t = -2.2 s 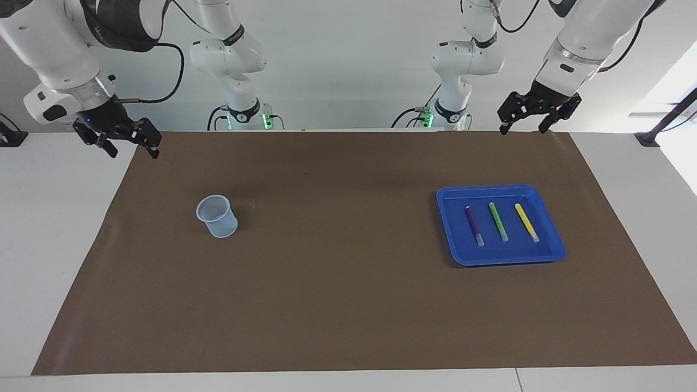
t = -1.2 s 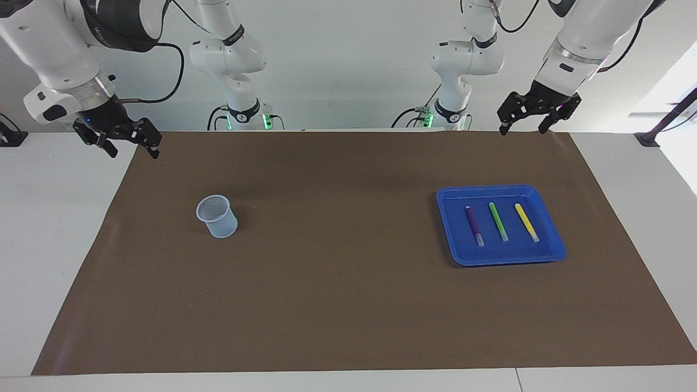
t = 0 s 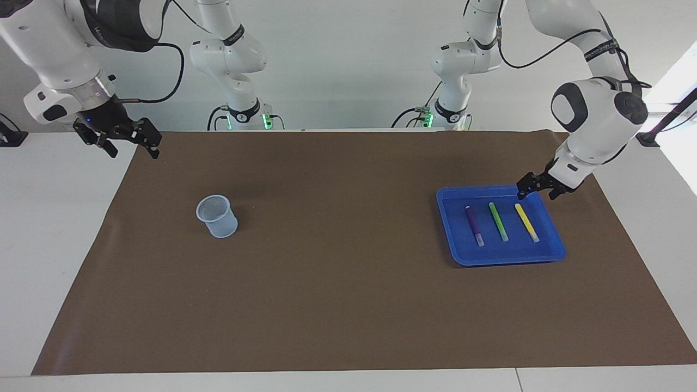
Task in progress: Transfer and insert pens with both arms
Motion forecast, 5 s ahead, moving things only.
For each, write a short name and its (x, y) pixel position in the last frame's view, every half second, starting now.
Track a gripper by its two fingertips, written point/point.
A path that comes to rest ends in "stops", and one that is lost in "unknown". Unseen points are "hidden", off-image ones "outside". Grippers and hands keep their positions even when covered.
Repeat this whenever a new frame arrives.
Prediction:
yellow pen: (527, 222) (527, 222) (527, 222) (527, 222) (526, 222) (525, 223) (527, 222) (520, 213) (485, 194) (428, 173) (372, 152)
robot's left gripper: (522, 198)/(551, 197) (516, 222)/(543, 221) (517, 225)/(540, 224) (518, 227)/(540, 226) (520, 229)/(534, 228) (525, 230)/(531, 230) (527, 230)/(532, 230) (528, 221)/(533, 221) (485, 199)/(489, 196) (428, 168)/(429, 164) (373, 157)/(373, 153)

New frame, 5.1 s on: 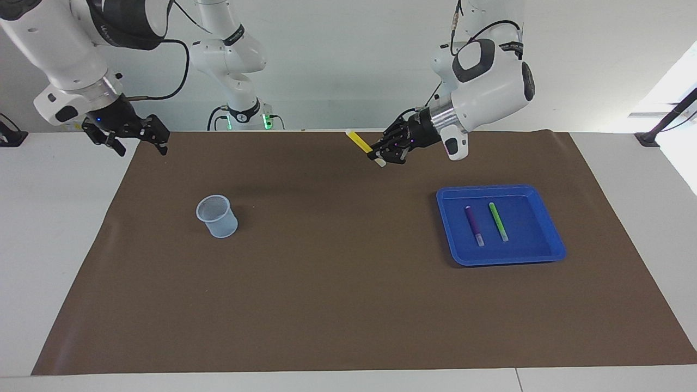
yellow pen: (366, 149) (351, 144) (347, 147) (345, 149) (345, 149) (345, 149) (345, 149) (342, 150) (312, 160) (243, 179) (208, 191)
robot's left gripper: (370, 157)/(371, 152) (356, 153)/(356, 148) (353, 156)/(352, 151) (349, 157)/(348, 152) (350, 157)/(349, 152) (350, 157)/(349, 152) (349, 157)/(348, 152) (350, 159)/(349, 151) (359, 165)/(353, 140) (369, 171)/(362, 146) (400, 186)/(399, 166)
robot's right gripper: (125, 153)/(164, 152) (194, 145)/(226, 133) (269, 135)/(298, 125) (310, 142)/(335, 134) (317, 141)/(342, 134) (321, 141)/(339, 136) (329, 140)/(335, 138) (329, 139)/(334, 138) (300, 149)/(305, 147) (224, 171)/(230, 168) (190, 181)/(197, 179)

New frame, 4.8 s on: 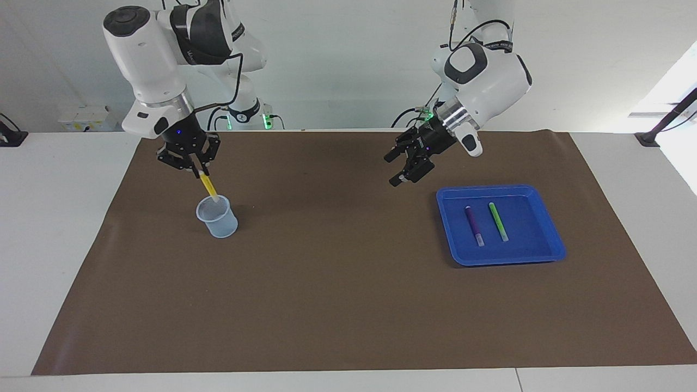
yellow pen: (208, 187) (207, 197) (216, 212) (221, 220) stops
green pen: (499, 222) (499, 222) (499, 222) (499, 222) (499, 222) (499, 222) (500, 222) (504, 221) (497, 209) (449, 190) (394, 175)
robot's left gripper: (394, 184)/(388, 162) (427, 191)/(434, 174) (472, 207)/(490, 196) (493, 222)/(521, 221) (496, 229)/(523, 230) (497, 230)/(519, 231) (502, 232)/(510, 232) (504, 232)/(509, 232) (506, 222)/(511, 221) (453, 202)/(456, 199) (401, 189)/(401, 184)
robot's right gripper: (199, 176)/(205, 174) (198, 191)/(204, 189) (202, 200)/(212, 197) (191, 203)/(224, 191) (229, 190)/(257, 179) (283, 168)/(306, 159) (302, 158)/(324, 149) (323, 155)/(346, 145) (322, 155)/(345, 146) (326, 157)/(349, 147) (335, 158)/(358, 147)

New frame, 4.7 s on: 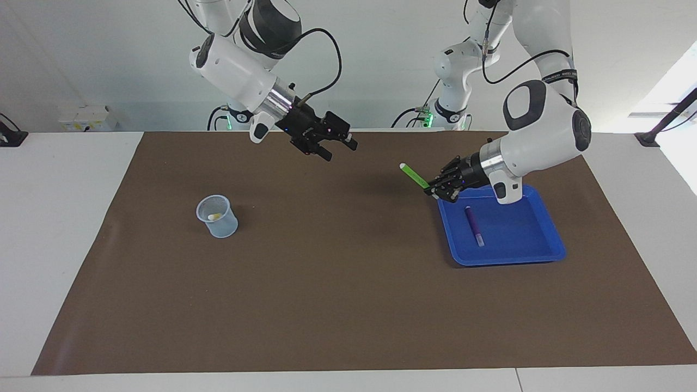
green pen: (419, 181) (369, 170) (360, 163) (360, 162) (360, 163) (361, 164) (362, 164) (351, 165) (287, 172) (230, 186) (212, 205)
robot's left gripper: (426, 192)/(427, 188) (373, 182)/(373, 176) (367, 171)/(367, 166) (367, 172)/(366, 167) (367, 172)/(366, 167) (369, 173)/(368, 168) (370, 174)/(369, 169) (370, 175)/(368, 167) (380, 181)/(373, 154) (390, 187)/(386, 162) (441, 201)/(450, 182)
robot's right gripper: (332, 158)/(355, 147) (345, 155)/(369, 145) (342, 159)/(365, 148) (343, 159)/(365, 149) (334, 156)/(354, 147) (340, 158)/(358, 150) (347, 157)/(352, 155) (345, 157)/(351, 155) (274, 161)/(281, 158) (212, 180)/(219, 178) (199, 194)/(206, 192)

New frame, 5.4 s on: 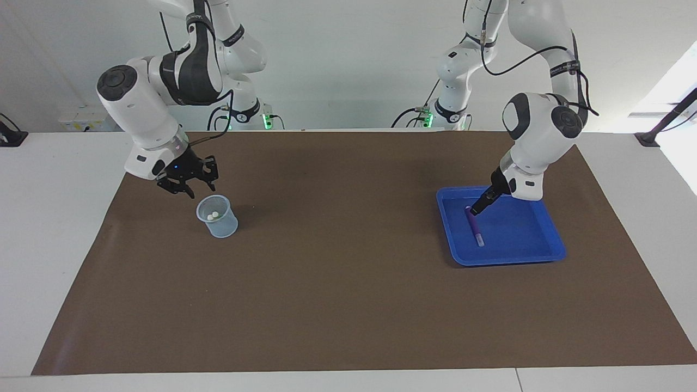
purple pen: (475, 225) (475, 225) (475, 225) (475, 225) (477, 224) (471, 211) (434, 190) (393, 177) (373, 175) stops
robot's left gripper: (475, 214)/(492, 199) (471, 229)/(496, 224) (467, 235)/(490, 234) (470, 237)/(484, 237) (478, 237)/(483, 237) (480, 224)/(485, 223) (436, 203)/(440, 200) (398, 191)/(400, 187) (384, 184)/(383, 178) stops
robot's right gripper: (194, 195)/(212, 189) (209, 185)/(240, 169) (270, 168)/(292, 155) (315, 164)/(338, 155) (333, 164)/(357, 155) (332, 164)/(356, 155) (336, 166)/(360, 156) (343, 166)/(367, 157) (350, 165)/(373, 157) (353, 166)/(371, 159) (357, 167)/(371, 161)

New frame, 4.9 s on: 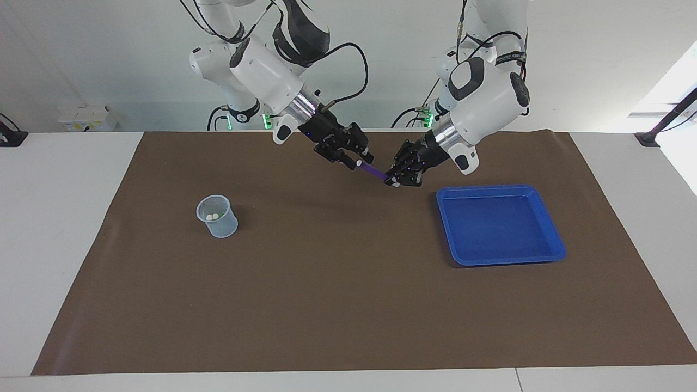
purple pen: (378, 173) (378, 173) (368, 173) (304, 173) (221, 185) (204, 201) (211, 208) (214, 217) (217, 222) stops
robot's left gripper: (387, 184)/(387, 179) (387, 184)/(387, 179) (387, 185)/(386, 177) (396, 194)/(392, 167) (402, 196)/(397, 169) (405, 197)/(400, 170) (422, 201)/(415, 175) (452, 203)/(457, 181) (500, 182)/(523, 171) (513, 153)/(547, 151) (511, 149)/(546, 151)
robot's right gripper: (355, 167)/(371, 161) (363, 165)/(367, 163) (360, 163)/(364, 161) (287, 166)/(293, 164) (209, 178)/(215, 175) (196, 193)/(202, 190) (204, 200)/(210, 197) (201, 206)/(216, 197) (176, 185)/(211, 169) (170, 160)/(208, 153) (150, 157)/(189, 153)

